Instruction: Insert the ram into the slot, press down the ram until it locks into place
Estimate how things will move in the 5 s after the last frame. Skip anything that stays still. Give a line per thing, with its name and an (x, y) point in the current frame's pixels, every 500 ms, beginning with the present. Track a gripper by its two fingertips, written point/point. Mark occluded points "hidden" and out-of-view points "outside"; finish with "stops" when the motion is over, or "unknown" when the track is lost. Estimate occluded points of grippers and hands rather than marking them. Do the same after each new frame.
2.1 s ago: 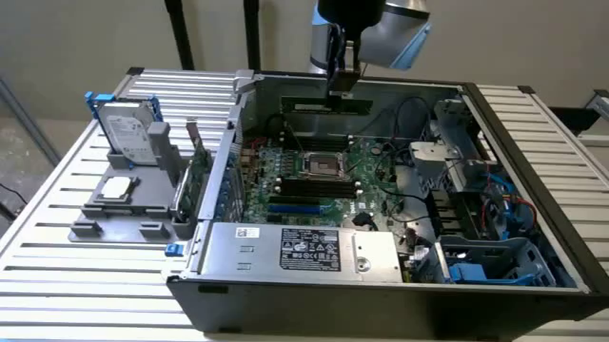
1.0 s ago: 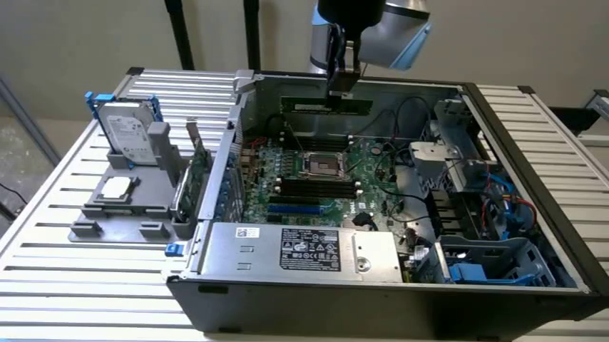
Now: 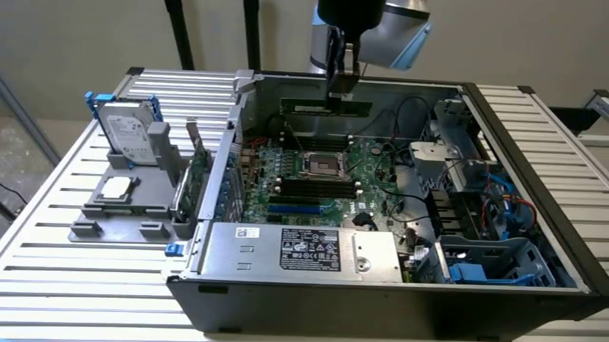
green RAM stick: (326, 107) (326, 112) (325, 118) (325, 123) (324, 127) (324, 132) (324, 137) (324, 143) (324, 148) (323, 153) (323, 159)
gripper: (331, 106)/(331, 107) (330, 111)/(330, 112) (330, 116)/(330, 117) (329, 121)/(329, 122) (329, 126)/(329, 127) (329, 131)/(329, 132) (329, 136)/(329, 138) (328, 142)/(328, 143) (328, 148)/(328, 149) (327, 153)/(327, 154) (327, 158)/(327, 159)

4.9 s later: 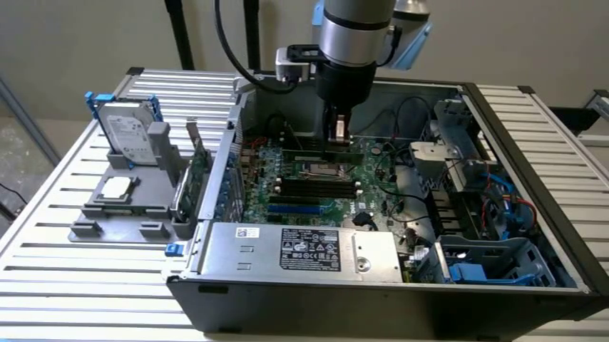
green RAM stick: (323, 158) (323, 163) (322, 168) (322, 171) (322, 174) (321, 176) (320, 179) (320, 181) stops
gripper: (327, 157)/(327, 158) (327, 162)/(327, 163) (326, 166)/(326, 167) (326, 169)/(326, 170) (326, 172)/(326, 174) (325, 175)/(325, 176) (325, 176)/(325, 178) (324, 179)/(324, 180) stops

